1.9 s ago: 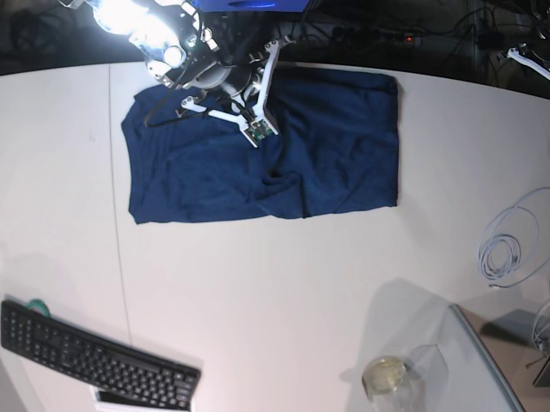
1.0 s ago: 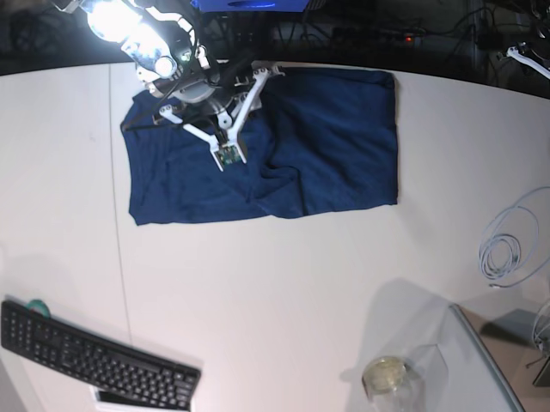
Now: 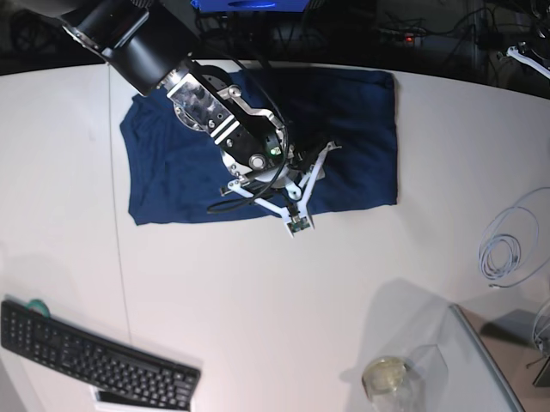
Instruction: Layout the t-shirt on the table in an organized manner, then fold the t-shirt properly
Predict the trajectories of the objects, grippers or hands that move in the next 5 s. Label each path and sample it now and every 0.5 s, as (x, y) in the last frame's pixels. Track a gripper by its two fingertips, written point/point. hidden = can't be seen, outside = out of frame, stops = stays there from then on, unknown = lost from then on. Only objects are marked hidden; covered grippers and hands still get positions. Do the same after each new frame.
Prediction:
robot's left gripper: (527, 71)/(527, 71) (527, 71)/(527, 71) (527, 71)/(527, 71) (526, 71)/(526, 71) (511, 96)/(511, 96) (394, 174)/(394, 174) (366, 187)/(366, 187) (361, 203)/(361, 203) (362, 164)/(362, 164) (363, 119)/(363, 119) (426, 171)/(426, 171)
robot's right gripper: (304, 185)/(281, 193) (291, 188)/(286, 190) (275, 196)/(274, 196) (254, 210)/(250, 211) (250, 214)/(234, 217) (337, 115)/(337, 115) (343, 126)/(343, 126) (351, 104)/(351, 104) (298, 173)/(298, 173) (258, 212)/(257, 212) (210, 242)/(181, 242)

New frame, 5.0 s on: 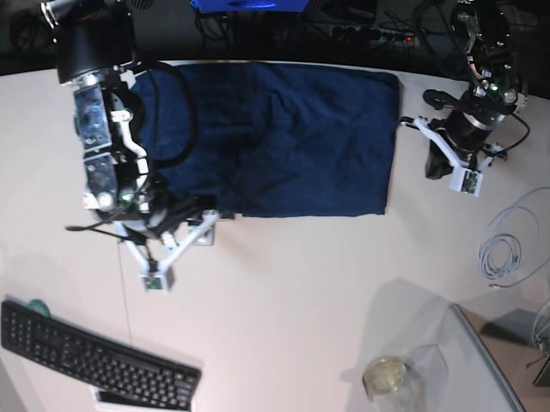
navy blue t-shirt: (259, 140) (259, 140) (259, 140) (260, 140) (263, 140) (267, 140) (293, 141) (311, 141) (315, 141) stops
robot's left gripper: (426, 171)/(426, 171) (508, 124)/(508, 124) (501, 117)/(501, 117) (469, 137)/(469, 137) (405, 153)/(405, 153) (399, 155)/(399, 155) (396, 157)/(396, 157) (367, 162)/(367, 162) stops
robot's right gripper: (210, 242)/(181, 242) (121, 191)/(101, 178) (126, 163)/(107, 153) (169, 151)/(148, 144) (187, 146)/(171, 142) (183, 157)/(179, 156) (216, 177)/(213, 176) (293, 174)/(290, 174) (313, 175)/(310, 174) (324, 183)/(322, 182) (336, 176)/(333, 175)

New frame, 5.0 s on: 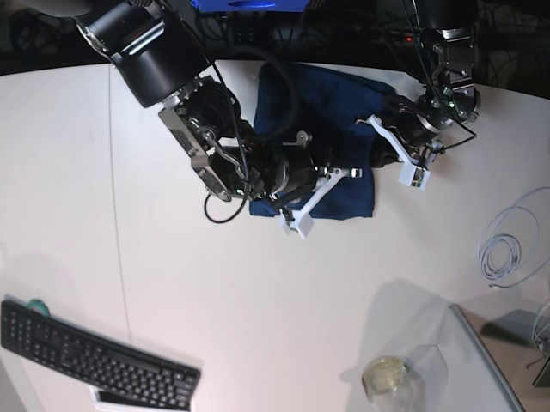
navy blue t-shirt: (319, 142) (321, 142) (320, 142) (320, 142) (321, 142) (321, 142) (321, 142) (321, 142) (337, 141) stops
robot's left gripper: (368, 163)/(368, 163) (432, 156)/(432, 156) (512, 116)/(512, 116) (511, 112)/(511, 112) (510, 109)/(510, 109) (509, 108)/(509, 108) (509, 109)/(509, 109) (510, 109)/(510, 109) (509, 109)/(509, 109) (509, 111)/(509, 111) (461, 124)/(461, 124)
robot's right gripper: (336, 176)/(333, 175) (348, 179)/(325, 176) (370, 167)/(345, 170) (301, 184)/(301, 184) (261, 164)/(261, 164) (312, 138)/(311, 138) (381, 114)/(381, 114) (263, 175)/(262, 175) (285, 172)/(284, 172) (297, 178)/(297, 178) (293, 173)/(293, 173)

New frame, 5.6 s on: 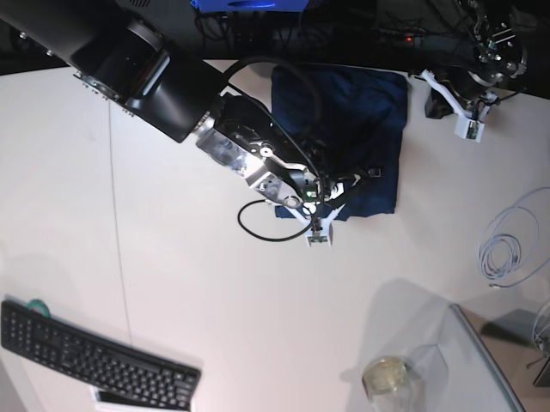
robot's left gripper: (432, 114)/(432, 114) outside (441, 151)/(441, 151) (353, 199)/(353, 199) (423, 192)/(423, 192) (378, 167)/(378, 167) (385, 101)/(385, 101) (439, 81)/(439, 81) (368, 155)/(368, 155) (408, 147)/(408, 147) (427, 144)/(427, 144)
robot's right gripper: (326, 188)/(326, 188) (363, 202)/(363, 202) (285, 248)/(285, 248) (208, 219)/(208, 219) (206, 217)/(206, 217) (211, 208)/(211, 208) (212, 202)/(211, 201) (212, 202)/(212, 202) (212, 195)/(212, 195) (213, 190)/(212, 190) (213, 190)/(212, 190)

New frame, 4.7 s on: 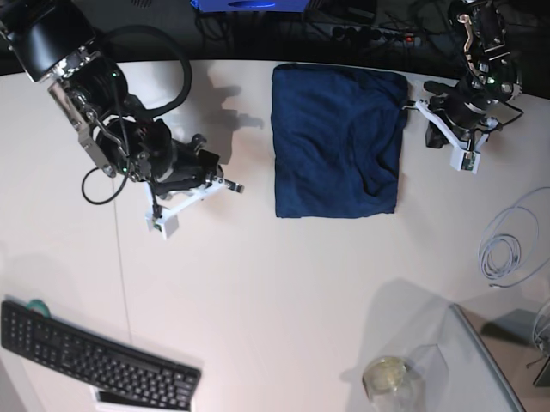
navy blue t-shirt: (339, 141) (339, 141) (339, 141) (339, 141) (340, 150) (342, 164) (316, 166) (299, 160) stops
robot's left gripper: (430, 142)/(429, 142) (428, 154)/(426, 153) (418, 137)/(375, 132) (404, 149)/(380, 148) (389, 150)/(387, 149) (381, 183)/(379, 182) (306, 220)/(305, 217) (285, 208)/(285, 205) (289, 214)/(289, 211) (321, 288)/(304, 251) (364, 193)/(364, 193)
robot's right gripper: (213, 190)/(212, 190) (213, 190)/(213, 190) (213, 189)/(212, 189) (213, 189)/(212, 189) (209, 190)/(209, 190) (173, 193)/(172, 193) (121, 177)/(121, 176) (113, 175)/(113, 175) (121, 174)/(121, 174) (186, 172)/(186, 171) (270, 158)/(270, 158)

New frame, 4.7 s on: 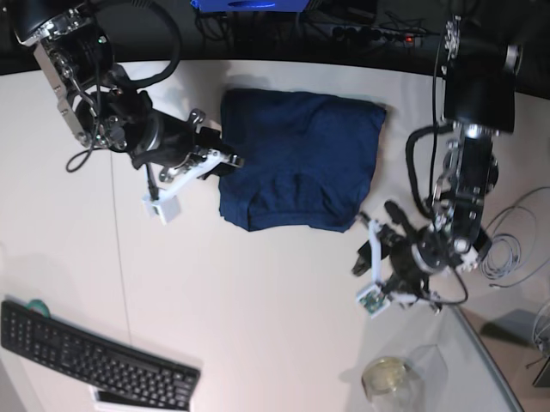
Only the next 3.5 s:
robot's left gripper: (368, 295)/(351, 273) (352, 152)/(352, 152) (354, 128)/(354, 128) (366, 177)/(366, 176) (430, 204)/(430, 204) (472, 67)/(472, 67) outside outside
robot's right gripper: (226, 175)/(225, 174) (271, 147)/(270, 147) (256, 126)/(256, 126) (272, 132)/(272, 132) (216, 154)/(216, 154) (137, 54)/(136, 54) outside (130, 12)/(130, 12)

